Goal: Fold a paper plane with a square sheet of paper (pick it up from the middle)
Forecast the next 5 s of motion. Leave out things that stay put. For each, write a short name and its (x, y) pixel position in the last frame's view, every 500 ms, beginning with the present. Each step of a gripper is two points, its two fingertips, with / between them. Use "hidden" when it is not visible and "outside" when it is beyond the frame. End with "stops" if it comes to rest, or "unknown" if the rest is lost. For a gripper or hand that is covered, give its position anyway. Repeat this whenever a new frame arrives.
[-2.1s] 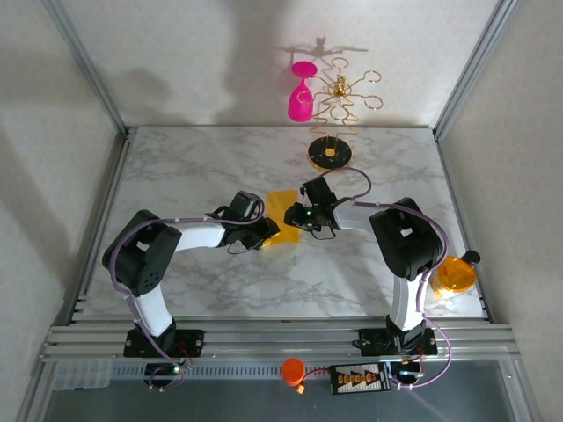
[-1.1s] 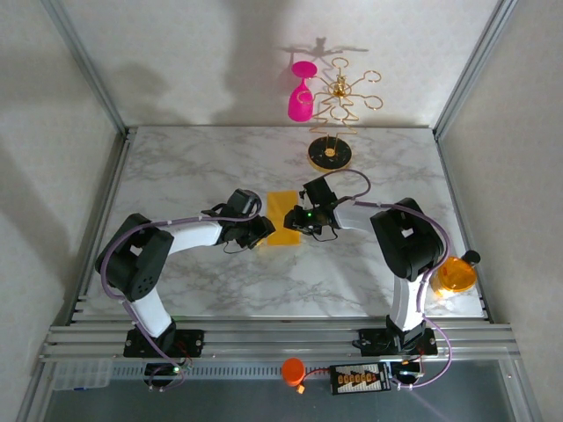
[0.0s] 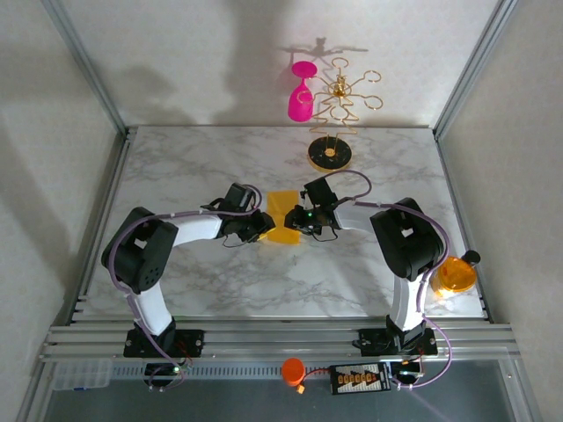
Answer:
folded orange paper: (282, 216) (282, 216) (283, 215) (283, 215) (283, 215) (284, 215) (284, 215) (278, 222) (271, 229) stops
robot's left gripper: (268, 232)/(273, 228) (269, 228)/(273, 225) (272, 225)/(272, 225) (272, 222)/(272, 221) (272, 220)/(272, 220) (273, 221)/(273, 221) (271, 221)/(273, 218) (259, 212)/(265, 206) (264, 220)/(266, 218) stops
robot's right gripper: (287, 226)/(293, 229) (287, 226)/(293, 229) (285, 223)/(295, 226) (280, 212)/(296, 205) (275, 240)/(290, 223) (277, 233)/(284, 224) (278, 232)/(279, 231) (271, 249)/(271, 248) (269, 252)/(269, 251) (272, 240)/(272, 239) (274, 241)/(274, 241)

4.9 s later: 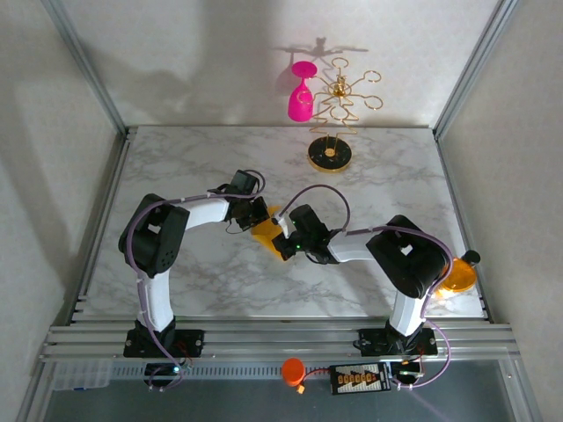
robot's left gripper: (266, 219)/(266, 219) (266, 219)/(266, 219) (266, 219)/(266, 219) (266, 219)/(266, 219) (263, 217)/(266, 215) (261, 227)/(262, 225) (266, 231)/(267, 229) (264, 236)/(265, 235) stops
robot's right gripper: (274, 241)/(274, 241) (276, 240)/(276, 240) (277, 241)/(277, 241) (278, 241)/(278, 240) (277, 240)/(277, 239) (275, 239)/(276, 239) (275, 238)/(275, 238) (274, 238)/(275, 238) (274, 237)/(274, 237) (274, 237)/(274, 237) (276, 227)/(284, 225)

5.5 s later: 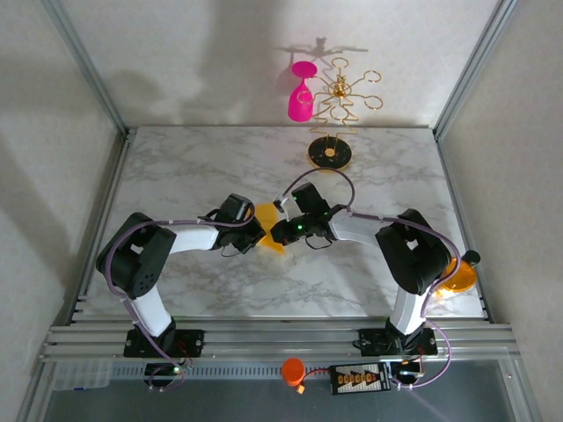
robot's left gripper: (263, 237)/(263, 236) (263, 237)/(263, 236) (263, 236)/(263, 236) (264, 236)/(264, 236) (264, 235)/(264, 235) (263, 235)/(264, 235) (264, 234)/(264, 234) (267, 223)/(269, 222) (273, 236)/(274, 236) (267, 236)/(268, 236) (248, 227)/(249, 226)
robot's right gripper: (271, 237)/(272, 237) (270, 248)/(270, 248) (272, 248)/(273, 248) (272, 246)/(272, 246) (277, 250)/(277, 250) stops

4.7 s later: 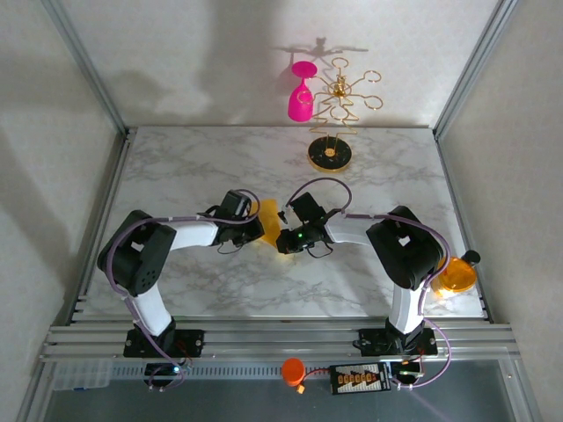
robot's left gripper: (260, 232)/(261, 232) (237, 220)/(238, 220) (260, 227)/(260, 226) (258, 228)/(258, 228) (258, 228)/(258, 228) (258, 227)/(258, 227) (257, 226)/(259, 225) (233, 225)/(242, 216) (244, 230)/(250, 222) (250, 229)/(255, 223) (254, 228)/(258, 223)
robot's right gripper: (280, 250)/(280, 250) (280, 249)/(280, 249) (279, 249)/(280, 249) (276, 246)/(276, 246) (269, 240)/(270, 240) (280, 247)/(280, 247) (284, 237)/(285, 236) (271, 218)/(274, 218) (273, 222)/(277, 222) stops

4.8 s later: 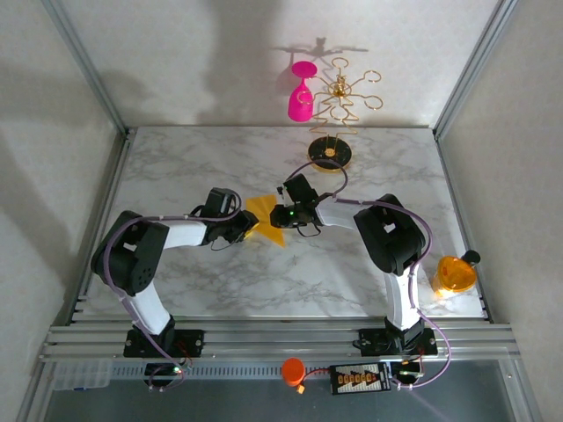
robot's left gripper: (252, 229)/(257, 223) (257, 225)/(260, 221) (259, 226)/(260, 225) (258, 222)/(258, 222) (257, 224)/(257, 223) (257, 223)/(257, 223) (257, 223)/(257, 222) (243, 216)/(248, 209) (244, 226)/(252, 215) (250, 222)/(252, 220) (253, 221)/(253, 221)
robot's right gripper: (273, 222)/(278, 222) (274, 222)/(278, 222) (273, 221)/(279, 221) (279, 220)/(289, 216) (269, 240)/(277, 234) (268, 235)/(274, 232) (270, 234)/(275, 231) (270, 237)/(274, 235) (269, 238)/(272, 235) (269, 238)/(273, 235) (268, 236)/(275, 231)

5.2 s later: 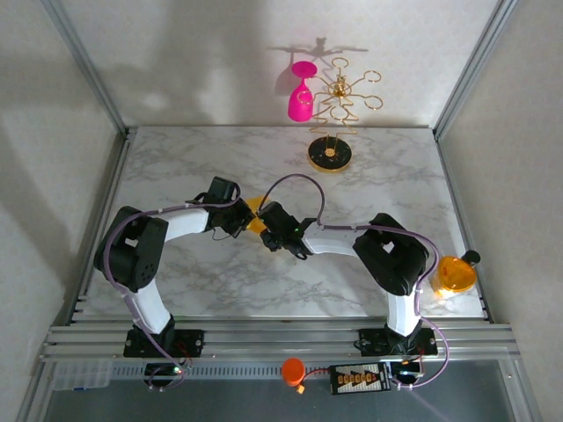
robot's left gripper: (253, 220)/(253, 220) (254, 219)/(255, 219) (255, 219)/(255, 219) (255, 219)/(255, 219) (255, 218)/(255, 218) (255, 218)/(255, 218) (255, 218)/(255, 218) (255, 218)/(255, 218) (255, 218)/(255, 218) (241, 213)/(246, 205) (242, 222)/(245, 217)

